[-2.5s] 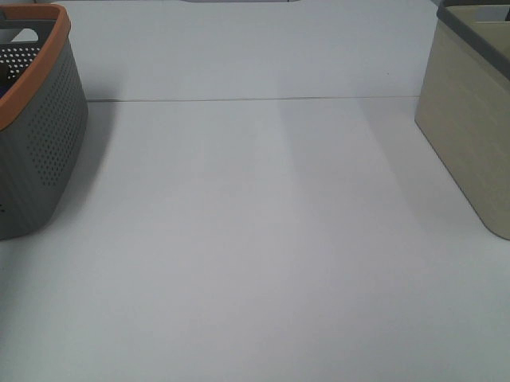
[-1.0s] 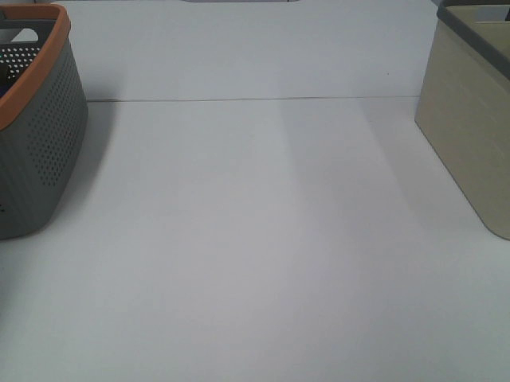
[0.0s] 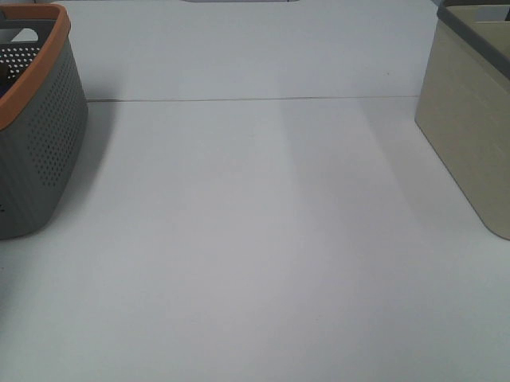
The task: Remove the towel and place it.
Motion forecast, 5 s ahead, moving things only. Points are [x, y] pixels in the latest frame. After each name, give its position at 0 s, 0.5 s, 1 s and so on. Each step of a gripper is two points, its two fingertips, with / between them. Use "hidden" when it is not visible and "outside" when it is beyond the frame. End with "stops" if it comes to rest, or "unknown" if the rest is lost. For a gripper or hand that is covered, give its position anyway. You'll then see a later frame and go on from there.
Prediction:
dark gray towel: hidden [6, 76] [5, 73] [9, 46] [42, 30] [165, 48] [207, 86] [238, 104] [231, 106] stops
right gripper: outside outside outside outside outside outside [464, 118]/[464, 108] [395, 148]/[394, 140] [298, 191]/[298, 184] [243, 172]/[249, 162] [237, 178]/[262, 160]

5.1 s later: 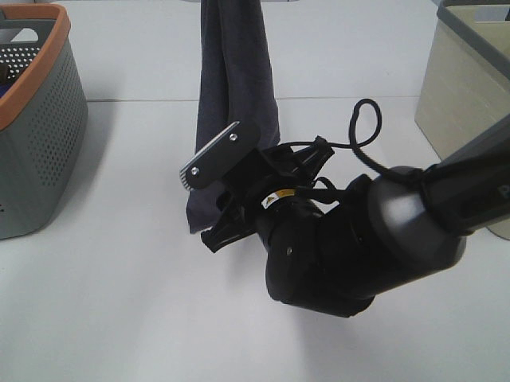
dark gray towel: [233, 107] [233, 107] [240, 107] [246, 108] [239, 112] [235, 115] [233, 115] [231, 103] [235, 85] [241, 77] [234, 63]
right gripper: [237, 180]/[266, 161] [241, 173]/[273, 152] [247, 160]/[277, 140] [256, 153]/[277, 139] [256, 154]/[267, 148] [256, 158]/[263, 155] [252, 143]/[257, 140] [291, 113]/[295, 107] outside outside outside

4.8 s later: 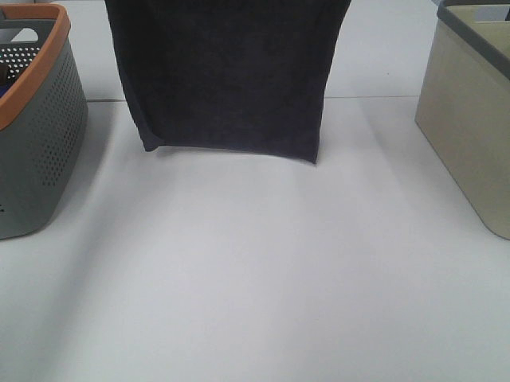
dark gray towel: [227, 70] [244, 57] [253, 100] [252, 144] [246, 174] [243, 187] [239, 197] [237, 203] stops
left gripper: outside outside [184, 80]/[182, 88] [168, 149]/[166, 157] [157, 212]/[152, 221] [155, 224]/[149, 233] [162, 226]/[150, 227] [183, 157]/[171, 157] outside outside outside
right gripper: outside outside [376, 89]/[380, 81] [367, 152]/[370, 144] [367, 208]/[369, 200] [376, 229]/[382, 213] [379, 242]/[388, 221] [372, 176]/[385, 152] outside outside outside

